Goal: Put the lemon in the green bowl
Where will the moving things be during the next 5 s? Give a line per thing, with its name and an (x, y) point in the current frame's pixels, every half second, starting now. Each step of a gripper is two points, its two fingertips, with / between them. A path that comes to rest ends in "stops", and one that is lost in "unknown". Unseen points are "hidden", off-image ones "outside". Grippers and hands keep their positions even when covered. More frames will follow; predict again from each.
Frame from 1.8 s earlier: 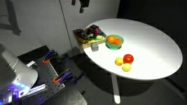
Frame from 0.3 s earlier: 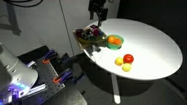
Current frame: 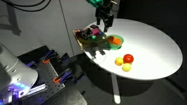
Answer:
orange-yellow lemon: (119, 61) (119, 61) (119, 61) (119, 61) (119, 61) (119, 61) (119, 61) (119, 61) (119, 61) (119, 59) (120, 56)
gripper: (105, 32)/(98, 25) (113, 42)/(107, 35) (119, 49)/(113, 42) (118, 51)/(113, 44) (118, 52)/(112, 45) (116, 59)/(111, 52) (117, 62)/(113, 54) (119, 63)/(116, 55) (120, 64)/(118, 57) (121, 64)/(119, 58) (122, 59)/(120, 53)

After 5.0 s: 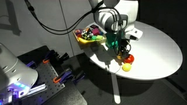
orange-yellow lemon: (120, 56) (118, 48) (117, 46) (118, 46) (119, 44) (122, 35) (120, 30) (120, 30) (120, 31) (117, 31) (116, 32)
gripper: (122, 59)/(120, 53) (120, 51)/(116, 46) (119, 50)/(115, 44) (119, 50)/(115, 44) (122, 47)/(117, 42) (125, 38)/(120, 34) (123, 32)/(118, 29) (123, 32)/(118, 29) (123, 34)/(118, 30) (120, 33)/(115, 30) (119, 35)/(114, 31)

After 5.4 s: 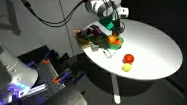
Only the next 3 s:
gripper: (118, 36)/(113, 32) (118, 36)/(112, 31) (121, 34)/(114, 29) (120, 31)/(113, 25) (117, 27)/(110, 22) (116, 22)/(107, 17) (116, 13)/(105, 9)

